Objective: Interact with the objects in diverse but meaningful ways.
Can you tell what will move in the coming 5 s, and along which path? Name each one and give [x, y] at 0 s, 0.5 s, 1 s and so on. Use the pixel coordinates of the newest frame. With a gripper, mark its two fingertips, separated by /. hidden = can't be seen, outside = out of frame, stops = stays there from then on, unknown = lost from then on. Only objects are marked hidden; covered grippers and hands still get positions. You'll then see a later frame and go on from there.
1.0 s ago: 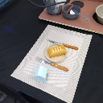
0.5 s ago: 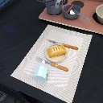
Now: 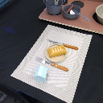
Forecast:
gripper: [57, 1]/outside outside [56, 0]/outside [54, 3]/outside [52, 6]/outside [52, 7]/outside [53, 9]/[53, 1] [53, 12]/[54, 4] [53, 12]/[54, 4] [53, 11]/[53, 7] [53, 9]/[53, 9]

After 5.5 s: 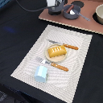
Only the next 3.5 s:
gray two-handled pot: [56, 3] [52, 8] [48, 12] [44, 19] [42, 23] [40, 26] [39, 28] [38, 29]
gripper: [54, 7]/[54, 7] [52, 4]/[52, 4] [46, 12]/[47, 12] [41, 24]/[41, 23] [40, 29]/[40, 29] [37, 31]/[38, 31] [37, 34]/[37, 32] [38, 36]/[40, 28]

